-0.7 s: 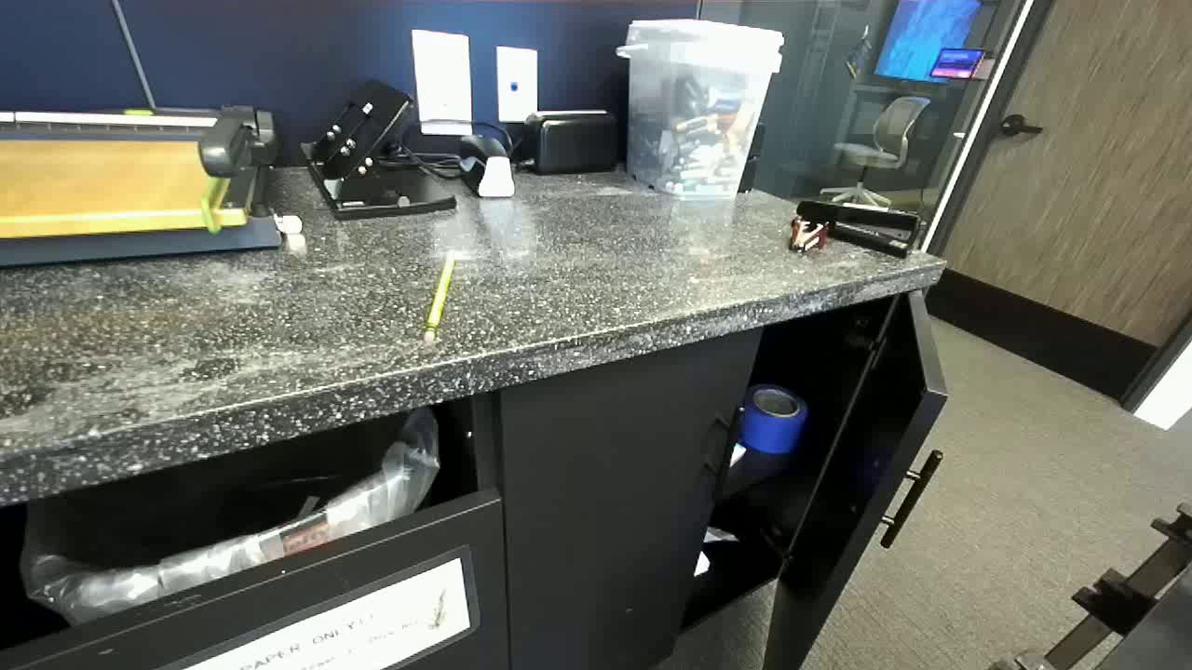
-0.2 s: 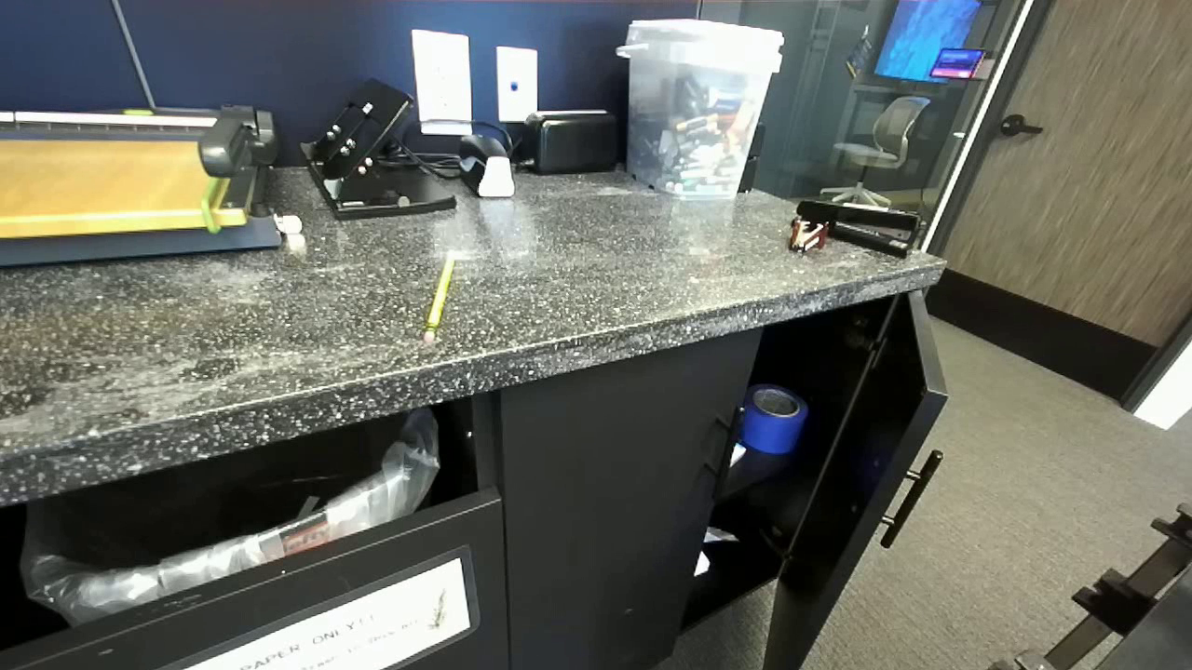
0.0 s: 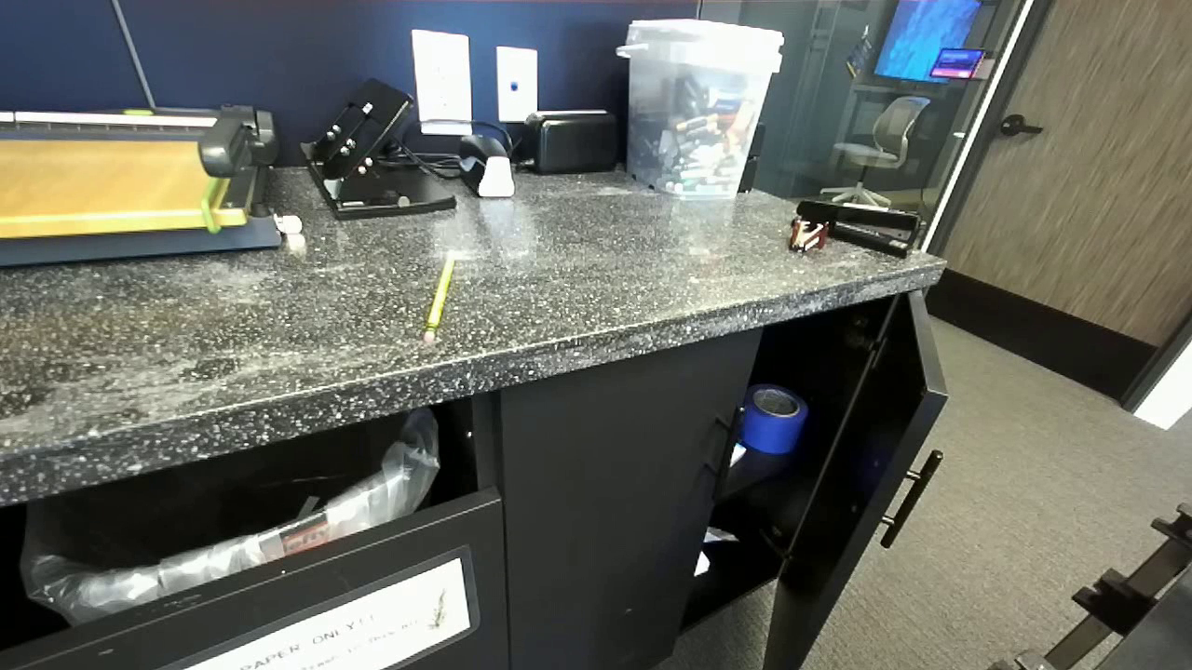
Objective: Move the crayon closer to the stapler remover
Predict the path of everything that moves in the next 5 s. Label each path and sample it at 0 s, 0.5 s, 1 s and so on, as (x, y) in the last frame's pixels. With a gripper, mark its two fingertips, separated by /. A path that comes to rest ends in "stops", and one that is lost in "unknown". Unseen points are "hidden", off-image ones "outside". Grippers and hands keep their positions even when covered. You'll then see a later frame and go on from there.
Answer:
yellow pencil-shaped crayon: (441, 298) (441, 298) (441, 298) (441, 298) (441, 298) (441, 298) (441, 298) (441, 298) (447, 298) (456, 298) (472, 279)
black Robotiq gripper: outside outside outside outside outside (594, 138)/(779, 170) (488, 249)/(626, 270) (435, 294)/(550, 317) (422, 306)/(511, 323) (438, 316)/(474, 321) (455, 297)/(472, 299)

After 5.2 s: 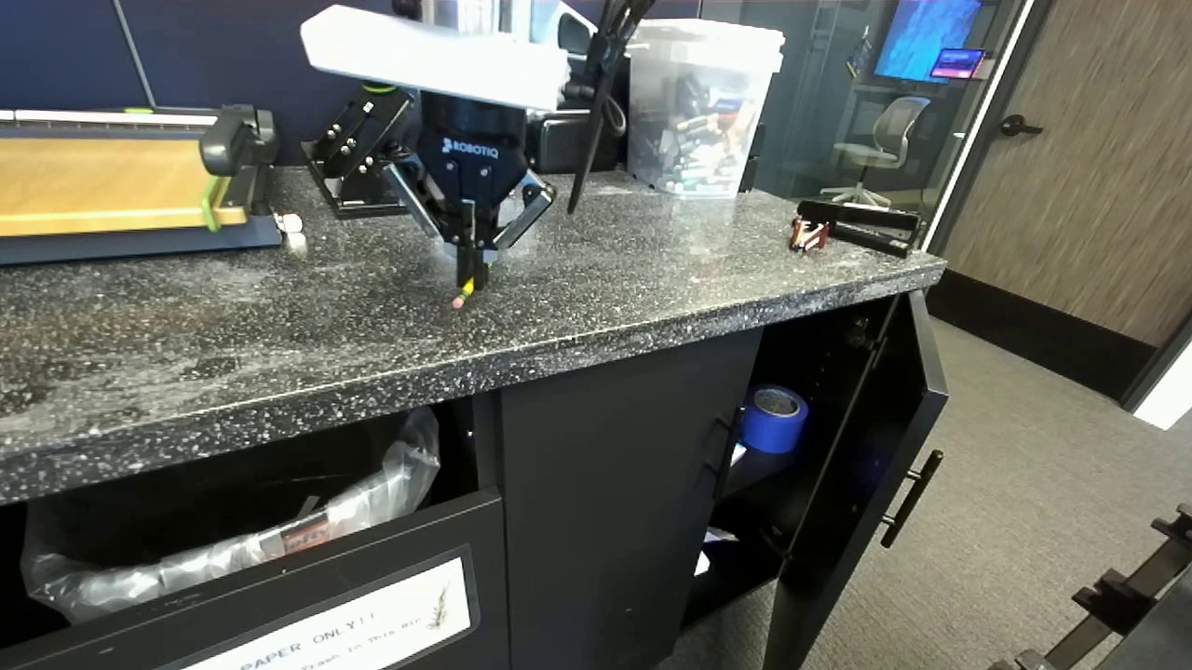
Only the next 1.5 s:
yellow pencil-shaped crayon: (480, 268) (570, 260) (659, 253) (719, 247)
black Robotiq gripper: (464, 285)/(480, 287) (554, 275)/(569, 277) (644, 265)/(657, 267) (704, 259)/(715, 261)

